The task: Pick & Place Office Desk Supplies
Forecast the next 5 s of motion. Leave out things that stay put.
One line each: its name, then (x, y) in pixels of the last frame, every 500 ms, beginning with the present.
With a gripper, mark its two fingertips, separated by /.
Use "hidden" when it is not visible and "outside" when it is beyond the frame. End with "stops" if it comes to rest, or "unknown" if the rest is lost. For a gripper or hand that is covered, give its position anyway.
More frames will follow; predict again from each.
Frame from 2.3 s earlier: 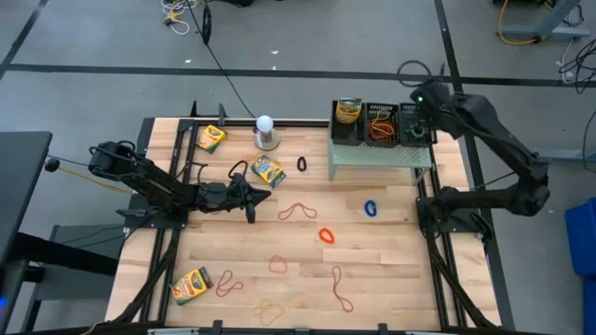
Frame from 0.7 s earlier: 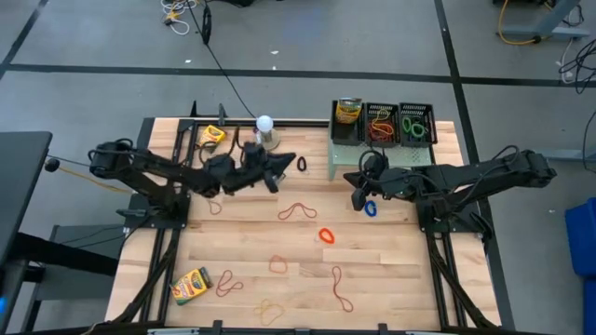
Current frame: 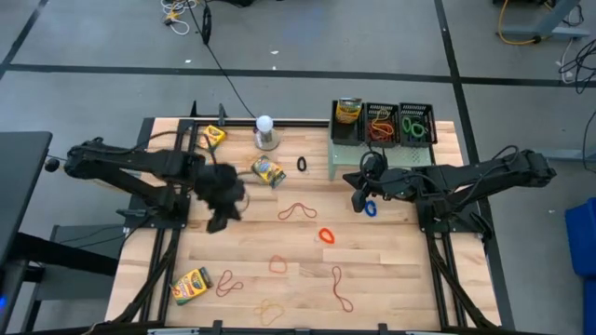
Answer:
yellow and green crayon box: (268, 170) hidden hidden hidden (288, 193) (289, 200) (289, 202) (290, 204) (299, 207) (313, 197) (318, 187)
robot's left gripper: (241, 217)/(241, 218) (268, 184)/(269, 186) (270, 177)/(275, 183) (273, 183)/(273, 184) (291, 183)/(291, 183) (280, 184)/(283, 187) (272, 185)/(277, 192) (278, 194)/(280, 197) (285, 196)/(285, 196) (306, 197)/(306, 197) (305, 189)/(305, 189)
robot's right gripper: (343, 177)/(343, 176) (343, 175)/(344, 174) (344, 174)/(344, 173) (344, 173)/(344, 172) (344, 183)/(345, 183) (340, 199)/(342, 198) (338, 199)/(341, 197) (338, 199)/(341, 197) (343, 206)/(346, 205) (343, 215)/(347, 215) (332, 196)/(339, 197)

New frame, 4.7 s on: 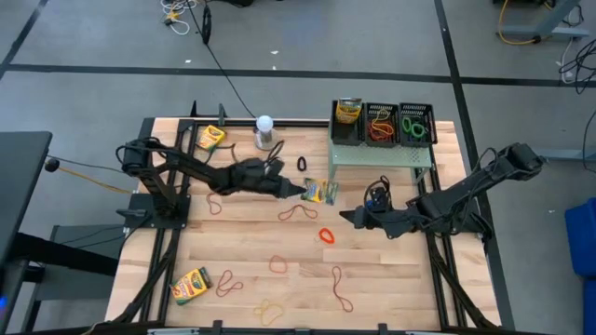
yellow and green crayon box: (319, 191) (318, 184) (317, 181) (317, 182) (316, 180) (316, 173) (323, 156) (340, 124) hidden hidden hidden
robot's left gripper: (306, 190)/(306, 190) (304, 188)/(304, 188) (303, 185)/(303, 185) (304, 185)/(304, 185) (303, 180)/(304, 180) (304, 179)/(305, 179) (300, 168)/(301, 171) (300, 175)/(301, 178) stops
robot's right gripper: (340, 212)/(343, 212) (329, 188)/(336, 189) (320, 184)/(327, 185) (316, 180)/(324, 179) (314, 178)/(322, 177) (311, 173)/(316, 172) (327, 138)/(330, 136) (349, 121)/(351, 116) (346, 122)/(347, 117) (344, 123)/(344, 118) (344, 121)/(345, 111)

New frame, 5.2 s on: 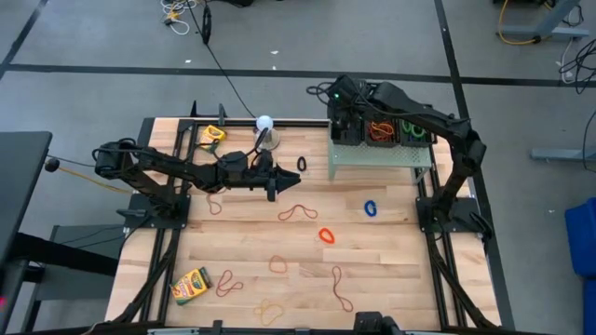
robot's left gripper: (300, 176)/(301, 180) (300, 176)/(301, 180) (300, 177)/(301, 181) (300, 179)/(301, 183) (299, 181)/(300, 183) (299, 182)/(299, 183) (299, 182)/(299, 183) (299, 182)/(299, 183) (299, 178)/(299, 179) (290, 189)/(290, 189) (284, 201)/(284, 201)
robot's right gripper: (344, 119)/(345, 107) (343, 115)/(345, 99) (339, 108)/(343, 93) (351, 126)/(353, 120) (349, 116)/(350, 116) (343, 107)/(343, 106) (341, 109)/(342, 108) (343, 105)/(344, 104) (344, 130)/(344, 129) (351, 175)/(351, 175) (336, 213)/(336, 213)

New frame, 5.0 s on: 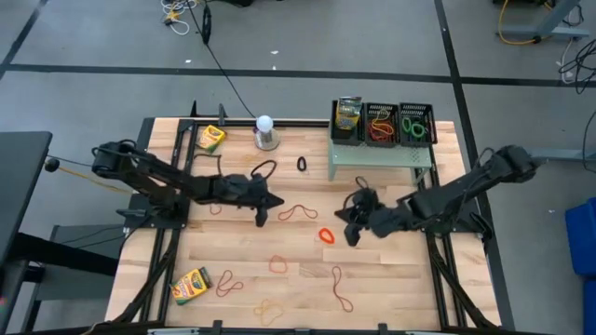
orange hair tie: (326, 235) (326, 235) (326, 235) hidden (331, 222) hidden (334, 223) hidden hidden hidden hidden
robot's left gripper: (284, 201)/(284, 201) (283, 217)/(283, 217) (282, 217)/(282, 217) (282, 210)/(282, 210) (281, 203)/(281, 204) stops
robot's right gripper: (336, 213)/(336, 213) (327, 243)/(331, 239) (326, 235)/(330, 232) (329, 222)/(329, 222) (333, 218)/(333, 218) (330, 223)/(333, 221) (332, 226)/(335, 216) (334, 229)/(335, 223) (328, 226)/(328, 225) (340, 197)/(341, 195) (407, 119)/(409, 118)

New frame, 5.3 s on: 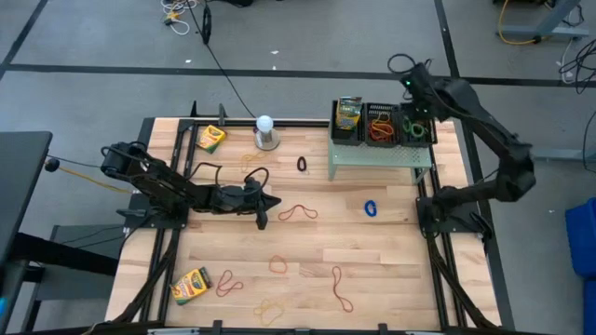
red rubber band: (341, 289) (341, 289) (341, 289) (341, 289) (341, 289) (341, 289) (341, 289) (341, 289) (341, 289) (343, 278) (349, 265)
robot's left gripper: (281, 201)/(281, 201) (281, 200)/(282, 201) (282, 201)/(282, 201) (275, 171)/(275, 172) (256, 161)/(257, 161) (264, 197)/(265, 198) (270, 231)/(271, 231) (277, 246)/(277, 246) (283, 243)/(283, 243) stops
robot's right gripper: (412, 114)/(414, 114) (406, 118)/(413, 117) (403, 122)/(408, 120) (367, 158)/(367, 158) (356, 179)/(356, 179) (354, 182)/(354, 181) (351, 216)/(351, 215) (351, 257)/(352, 254) (339, 273)/(340, 265) (339, 265)/(340, 265) (367, 239)/(368, 239)

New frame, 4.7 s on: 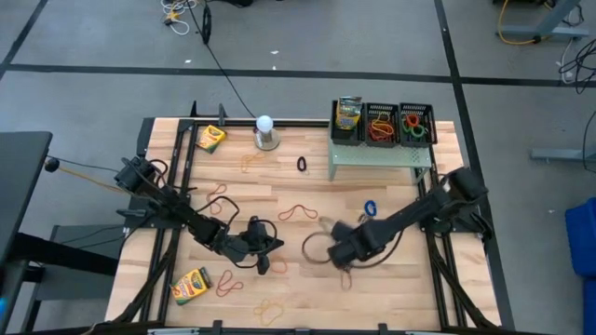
red rubber band: (345, 271) (352, 262) (350, 260) hidden hidden hidden hidden (402, 115) (388, 121) (379, 127) (380, 129)
robot's left gripper: (284, 243)/(284, 244) (284, 243)/(284, 244) (284, 242)/(284, 243) (284, 242)/(284, 243) (284, 240)/(284, 241) (287, 233)/(287, 234) (293, 217)/(293, 218) (292, 199)/(292, 199) (295, 198)/(296, 198) (304, 211)/(304, 211) (301, 194)/(301, 194)
robot's right gripper: (349, 245)/(349, 244) (360, 254)/(360, 254) (350, 262)/(354, 260) (345, 260)/(350, 258) (349, 257)/(349, 257) (344, 253)/(344, 253) (370, 188)/(370, 188) (396, 113)/(397, 113) (389, 112)/(389, 112) (380, 122)/(381, 121) (380, 121)/(389, 118)

